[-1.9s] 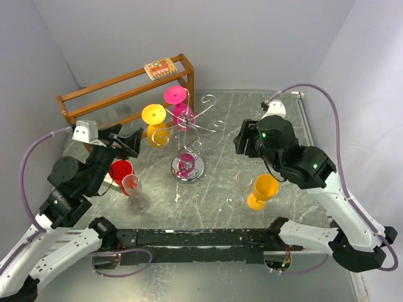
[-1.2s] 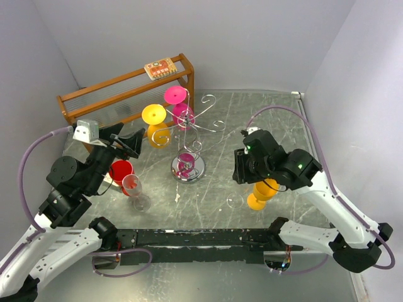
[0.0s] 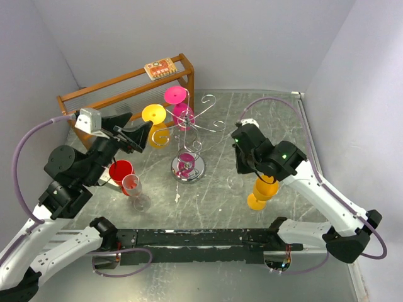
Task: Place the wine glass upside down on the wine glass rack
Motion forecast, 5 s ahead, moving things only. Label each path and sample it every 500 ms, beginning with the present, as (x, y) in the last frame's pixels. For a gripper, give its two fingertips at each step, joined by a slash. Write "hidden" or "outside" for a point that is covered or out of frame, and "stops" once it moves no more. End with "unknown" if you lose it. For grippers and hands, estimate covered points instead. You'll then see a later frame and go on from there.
clear wine glass: (241, 173) (258, 134) (264, 97) (249, 95) (232, 93) (217, 91) (212, 88) (214, 88) (215, 86) (214, 96) (215, 106)
robot's left gripper: (132, 113)/(151, 121) (160, 91)/(176, 99) (192, 89)/(200, 94) (211, 81)/(218, 81) (206, 75)/(210, 70) (208, 74)/(209, 72) (206, 72)/(206, 72) (211, 73)/(211, 73) (217, 69)/(217, 69) (220, 88)/(220, 88) (223, 101)/(223, 101)
robot's right gripper: (238, 165)/(239, 165) (258, 131)/(259, 132) (275, 106)/(276, 107) (260, 104)/(261, 104) (245, 105)/(246, 105) (239, 107)/(239, 107) (237, 106)/(237, 106) (242, 111)/(246, 114) (274, 101)/(281, 107) (246, 108)/(257, 105) (232, 92)/(237, 93)

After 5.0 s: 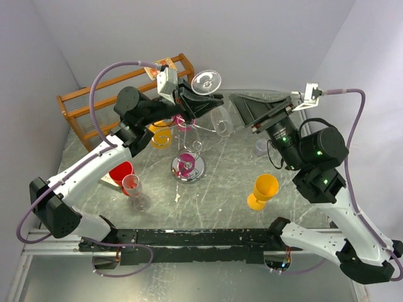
clear wine glass: (215, 106) (216, 102) (217, 101) (216, 101) (221, 108) (226, 115) (232, 119) (235, 108) (219, 105) (211, 105) (205, 110)
robot's left gripper: (223, 101)/(223, 101) (224, 98)/(224, 98) (225, 99)/(225, 99) (224, 95)/(225, 98) (214, 85)/(221, 112) (187, 99)/(198, 119) (148, 114)/(164, 128) (136, 116)/(154, 127) (125, 119)/(143, 129) (122, 119)/(140, 129) (121, 119)/(140, 129)
robot's right gripper: (232, 93)/(238, 94) (225, 83)/(226, 85) (220, 84)/(222, 86) (220, 82)/(220, 83) (235, 80)/(235, 81) (237, 89)/(238, 90) (233, 99)/(234, 99) (238, 89)/(239, 90) (217, 84)/(218, 85) (208, 82)/(209, 83) (199, 88)/(200, 89)

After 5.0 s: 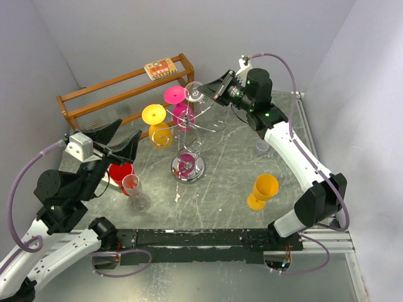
clear wine glass: (205, 110) (208, 113) (212, 113) (214, 113) (214, 110) (212, 112) (211, 114) (205, 118) (202, 118) (206, 117) (208, 117)
robot's left gripper: (121, 119)/(140, 129) (122, 119)/(141, 128) (124, 118)/(143, 128) (124, 118)/(143, 128) (124, 118)/(143, 127) (124, 118)/(143, 127) (124, 118)/(142, 127) (124, 118)/(142, 127) (127, 118)/(146, 127) (131, 116)/(150, 125) (134, 115)/(153, 125)
robot's right gripper: (199, 88)/(200, 89) (201, 92)/(201, 93) (208, 92)/(209, 93) (213, 90)/(214, 90) (210, 89)/(211, 90) (207, 90)/(208, 91) (205, 90)/(211, 93) (205, 88)/(215, 93) (209, 87)/(222, 92) (238, 116)/(252, 122) (250, 166)/(264, 170)

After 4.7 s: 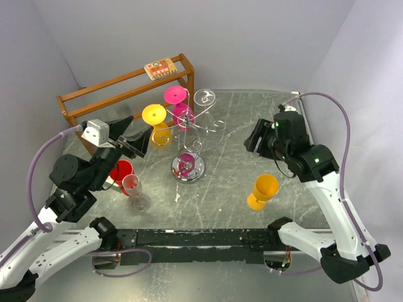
orange plastic wine glass: (263, 191) (263, 191) (263, 191) (264, 191) (265, 160) (271, 111) (257, 76) (225, 77) (209, 85) (204, 89) (201, 90)
robot's left gripper: (133, 116)/(152, 125) (134, 115)/(153, 124) (131, 115)/(150, 123) (129, 115)/(148, 123) (144, 112)/(163, 125) (168, 105)/(181, 118) (177, 91)/(183, 96) (190, 84)/(192, 82) (187, 79)/(189, 77) (188, 76)/(188, 75) (187, 74)/(187, 74)
robot's right gripper: (246, 142)/(261, 147) (249, 179)/(262, 183) (252, 185)/(260, 187) (255, 183)/(257, 183) (258, 159)/(259, 160) (274, 113)/(275, 113) (263, 87)/(264, 87) (235, 90)/(235, 89) (222, 101)/(222, 100) (217, 109)/(217, 108) (214, 115)/(213, 114)

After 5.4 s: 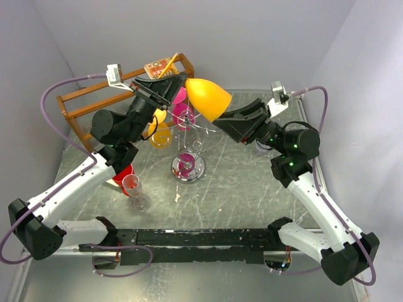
orange plastic wine glass: (200, 91) (201, 92) (209, 99) (218, 103) (224, 101) (224, 101) (223, 97) (239, 92) (243, 109) (240, 122) (229, 124)
robot's left gripper: (185, 74)/(185, 74) (188, 76)/(188, 76) (207, 87)/(207, 87) (220, 98)/(220, 98) (226, 96)/(226, 96) (227, 96)/(227, 96) (226, 94)/(227, 97) (208, 85)/(216, 106) (171, 95)/(187, 107) (105, 115)/(126, 114) (95, 121)/(115, 118)
robot's right gripper: (214, 120)/(214, 115) (224, 126)/(235, 112) (236, 114)/(247, 101) (234, 84)/(243, 81) (229, 78)/(234, 79) (228, 82)/(229, 83) (227, 83)/(228, 83) (248, 82)/(248, 83) (253, 102)/(254, 103) (246, 112)/(246, 113) (233, 113)/(233, 113)

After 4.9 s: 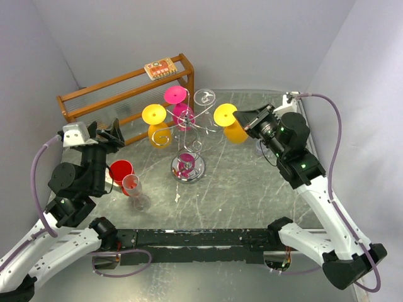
orange plastic wine glass: (231, 124) (222, 125) (217, 123) (214, 123) (215, 125) (219, 128) (223, 132) (226, 134) (228, 131) (227, 131) (223, 136)
robot's right gripper: (235, 112)/(236, 113) (227, 112)/(227, 113) (220, 113)/(221, 114) (219, 113)/(220, 114) (218, 117)/(218, 117) (219, 118)/(220, 118) (223, 120)/(224, 120) (226, 119)/(227, 120) (231, 116)/(232, 117) (228, 115)/(229, 116) (224, 115)/(227, 117)

